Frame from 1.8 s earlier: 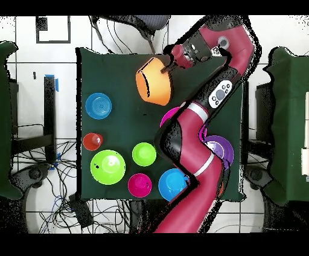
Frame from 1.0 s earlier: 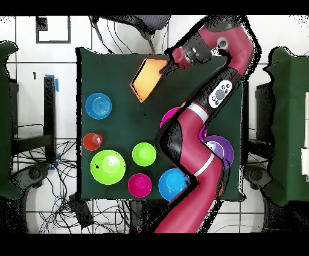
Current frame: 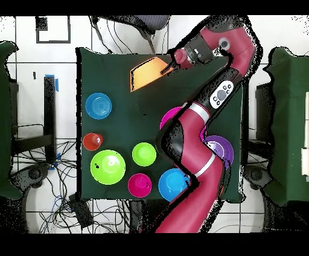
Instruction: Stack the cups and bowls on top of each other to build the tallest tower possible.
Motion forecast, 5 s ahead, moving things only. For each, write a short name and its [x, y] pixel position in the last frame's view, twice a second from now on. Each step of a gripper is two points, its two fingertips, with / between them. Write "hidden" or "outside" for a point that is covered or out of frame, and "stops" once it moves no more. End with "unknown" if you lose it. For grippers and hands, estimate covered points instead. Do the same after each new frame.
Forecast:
large orange bowl: [150, 74] [150, 74] [151, 80] [152, 83] [153, 84] [153, 84] stops
robot gripper: [161, 73]/[162, 75] [161, 73]/[163, 75] [163, 74]/[165, 76] [165, 75]/[167, 78] [167, 77]/[168, 79] [167, 78]/[168, 80] [167, 78]/[168, 80] [168, 78]/[169, 80] [168, 78]/[170, 80] [169, 79]/[170, 81] [169, 81]/[171, 83]

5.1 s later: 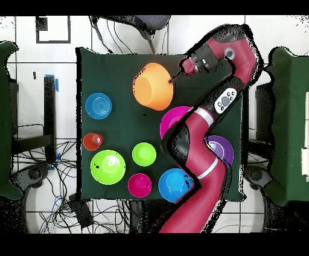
large orange bowl: [154, 86] [155, 87] [155, 87] [155, 85] [154, 76] [153, 74] stops
robot gripper: [169, 81]/[171, 83] [166, 83]/[168, 85] [165, 83]/[167, 85] [165, 80]/[168, 82] [164, 66]/[168, 69] [168, 44]/[170, 47] [173, 39]/[175, 42] [168, 39]/[170, 42] [161, 41]/[164, 45] [157, 45]/[160, 49] [154, 48]/[159, 52]

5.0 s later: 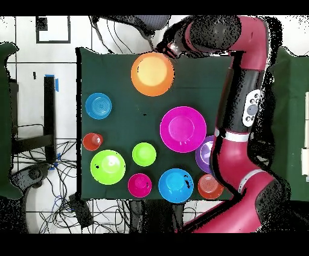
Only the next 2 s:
robot gripper: [154, 48]/[159, 52] [160, 58]/[166, 56] [165, 67]/[171, 64] [166, 71]/[172, 69] [165, 74]/[171, 72]

